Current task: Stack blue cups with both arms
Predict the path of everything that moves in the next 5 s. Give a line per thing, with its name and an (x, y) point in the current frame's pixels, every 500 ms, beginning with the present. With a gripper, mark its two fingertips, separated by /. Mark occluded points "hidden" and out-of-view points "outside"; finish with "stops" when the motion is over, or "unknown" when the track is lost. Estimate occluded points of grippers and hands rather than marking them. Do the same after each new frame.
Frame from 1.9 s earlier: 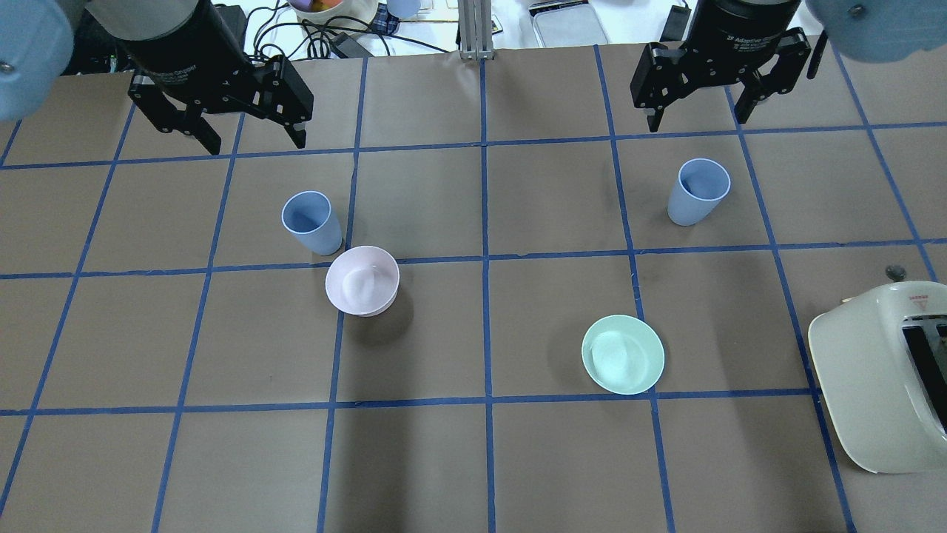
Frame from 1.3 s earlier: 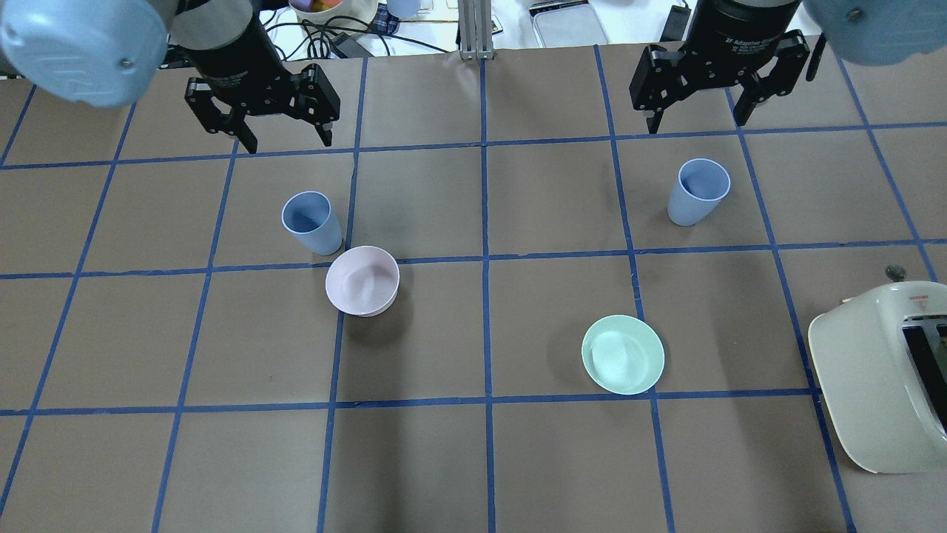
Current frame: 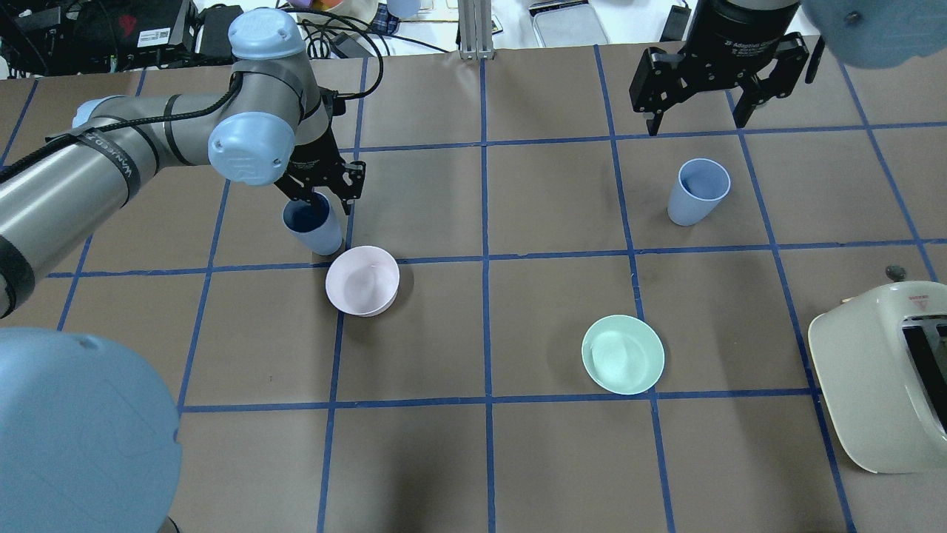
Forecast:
blue cup: (311, 222) (321, 211) (384, 172) (455, 180) (478, 218) (487, 234) stops
robot's left gripper: (316, 210)/(349, 208) (332, 200)/(334, 200) (388, 151)/(390, 150) (472, 159)/(475, 159) (497, 198)/(500, 197) (491, 215)/(508, 210) (459, 180)/(519, 165) (378, 148)/(452, 135) (288, 182)/(367, 179) (267, 187)/(345, 185) (262, 185)/(340, 182)
robot's right gripper: (654, 129)/(734, 122) (654, 129)/(734, 122) (654, 129)/(734, 122) (655, 129)/(734, 122) (655, 129)/(734, 122) (655, 129)/(734, 122) (662, 130)/(741, 124) (703, 131)/(777, 132) (729, 143)/(796, 148) (723, 173)/(783, 179) (711, 186)/(767, 192)

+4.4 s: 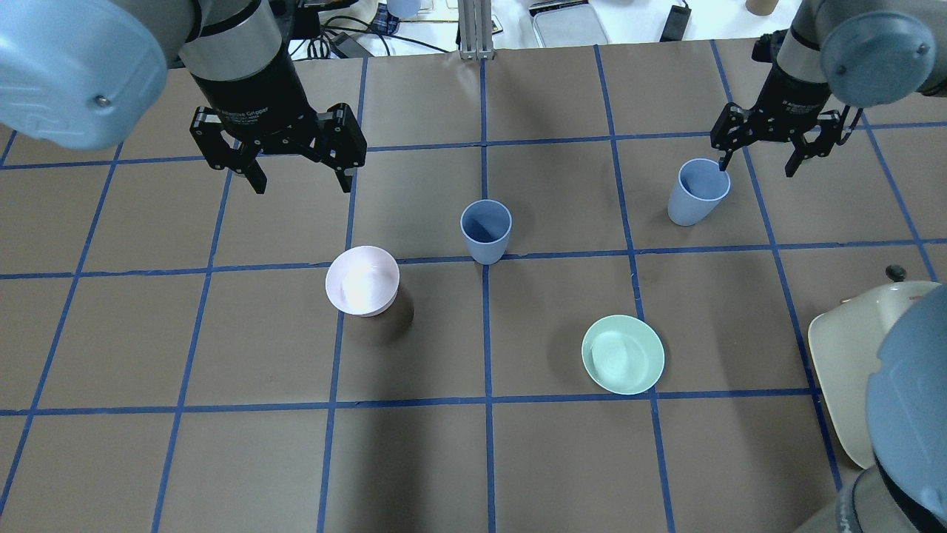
blue cup: (698, 191) (698, 191) (698, 191) (693, 187) (666, 161) (558, 164) (501, 182) (486, 196) (485, 208) stops
robot's left gripper: (267, 188)/(345, 186) (262, 185)/(340, 182) (261, 184)/(339, 182) (258, 184)/(337, 182) (258, 184)/(337, 182) (258, 183)/(336, 181) (257, 183)/(336, 180) (257, 182)/(335, 180) (256, 182)/(335, 179) (256, 182)/(335, 179) (246, 178)/(325, 173)
robot's right gripper: (725, 166)/(786, 172) (712, 186)/(769, 192) (709, 187)/(753, 193) (718, 188)/(722, 188) (687, 160)/(690, 161) (584, 163)/(586, 163) (521, 183)/(524, 183) (509, 195)/(512, 195) (507, 205)/(511, 205) (505, 193)/(537, 196) (594, 147)/(648, 153)

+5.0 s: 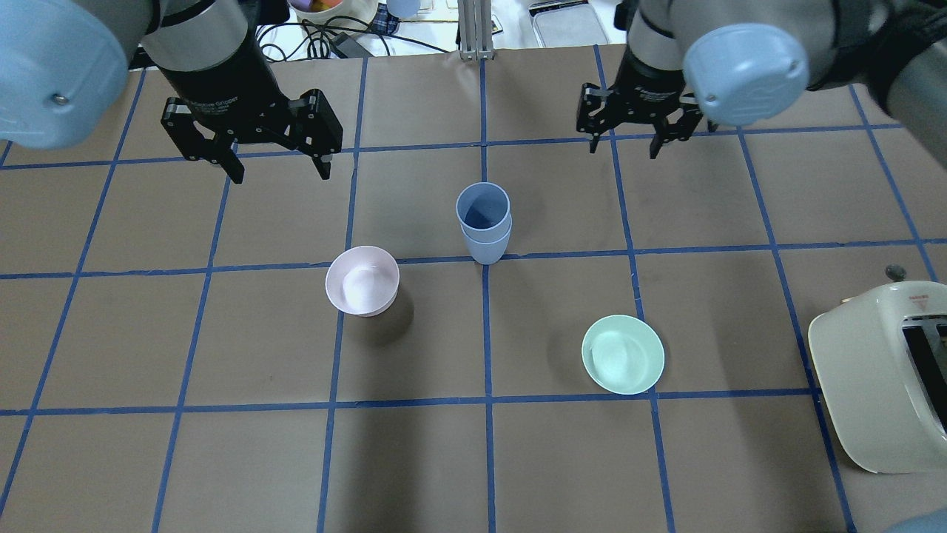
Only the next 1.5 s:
robot's right gripper: (594, 147)/(648, 153) (663, 130)/(739, 138) (667, 135)/(748, 141) (665, 136)/(746, 142)

